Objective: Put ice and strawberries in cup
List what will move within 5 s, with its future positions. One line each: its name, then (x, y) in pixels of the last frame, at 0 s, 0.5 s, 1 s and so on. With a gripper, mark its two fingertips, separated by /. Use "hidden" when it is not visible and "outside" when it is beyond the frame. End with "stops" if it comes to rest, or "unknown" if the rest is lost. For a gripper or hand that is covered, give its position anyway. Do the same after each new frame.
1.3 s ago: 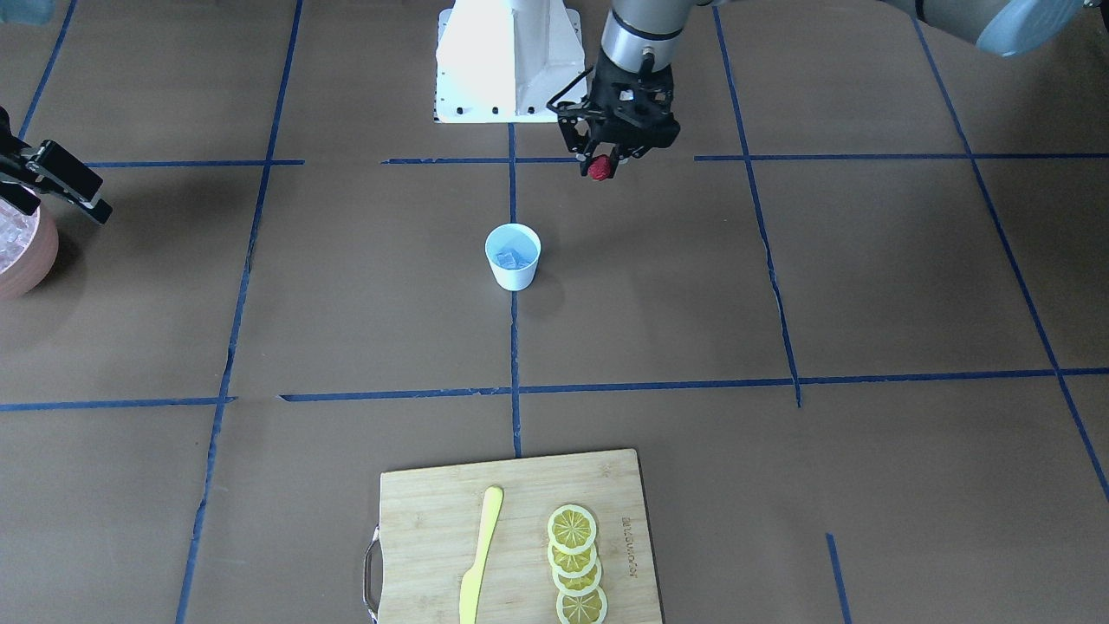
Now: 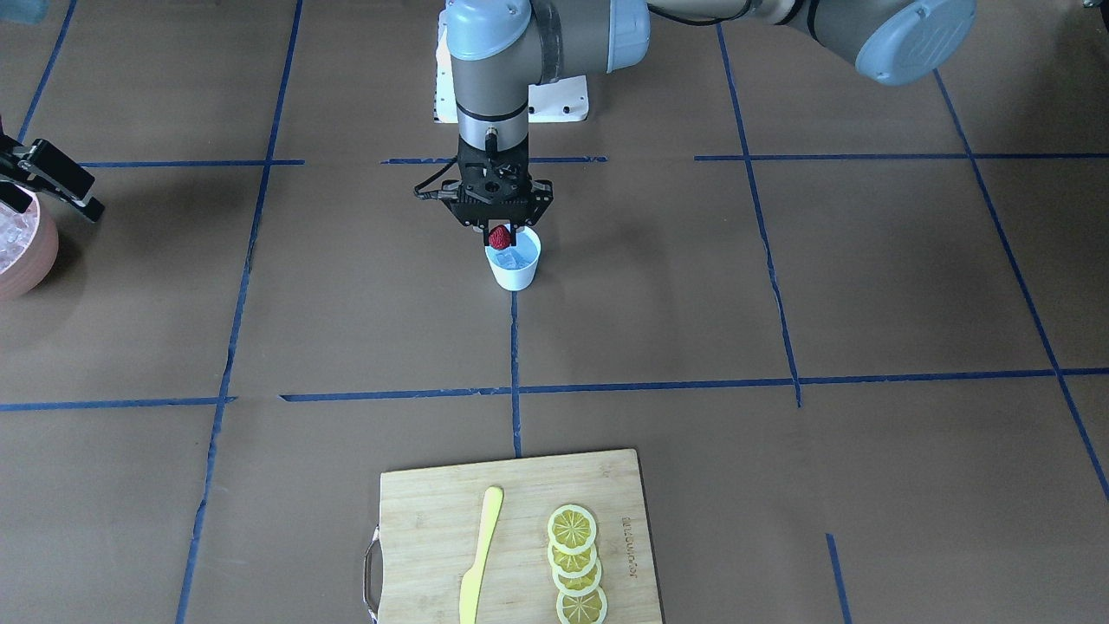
red strawberry: (501, 237) (509, 254) (515, 265) stops
robot's left gripper: (512, 243)/(490, 243) (520, 245)/(498, 246) (534, 244)/(491, 244) (539, 240)/(484, 241) (598, 223)/(532, 219) (778, 199)/(706, 186) (1036, 214)/(953, 195) outside outside outside outside
robot's right gripper: (96, 215)/(30, 207) (98, 214)/(31, 207) (98, 213)/(31, 205) (97, 211)/(31, 204) (54, 219)/outside outside outside outside outside outside outside

